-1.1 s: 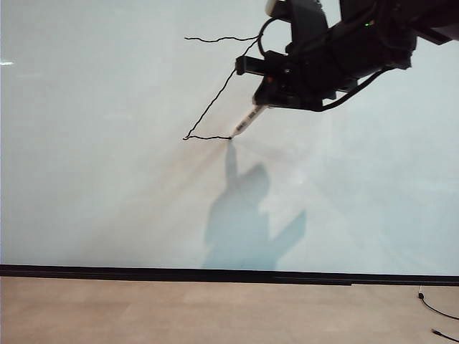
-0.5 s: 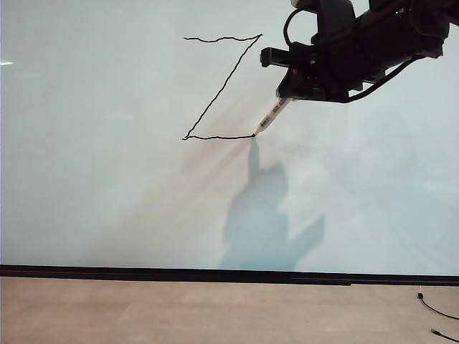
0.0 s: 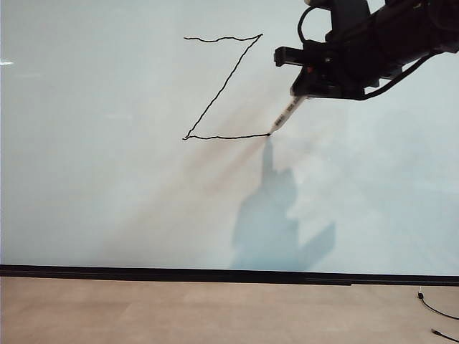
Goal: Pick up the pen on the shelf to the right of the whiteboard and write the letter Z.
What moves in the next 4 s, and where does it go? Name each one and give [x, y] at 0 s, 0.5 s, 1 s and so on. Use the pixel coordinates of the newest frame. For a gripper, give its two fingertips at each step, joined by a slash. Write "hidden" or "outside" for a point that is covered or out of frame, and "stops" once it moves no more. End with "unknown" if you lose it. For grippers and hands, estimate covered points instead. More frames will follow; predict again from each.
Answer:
white marker pen: [291, 107] [284, 80] [343, 79] [408, 104] [436, 114] [442, 139] hidden hidden hidden
robot's right gripper: [295, 91]/[299, 91] [292, 64]/[297, 64] [359, 41]/[364, 41] [419, 75]/[424, 75] outside outside outside outside outside

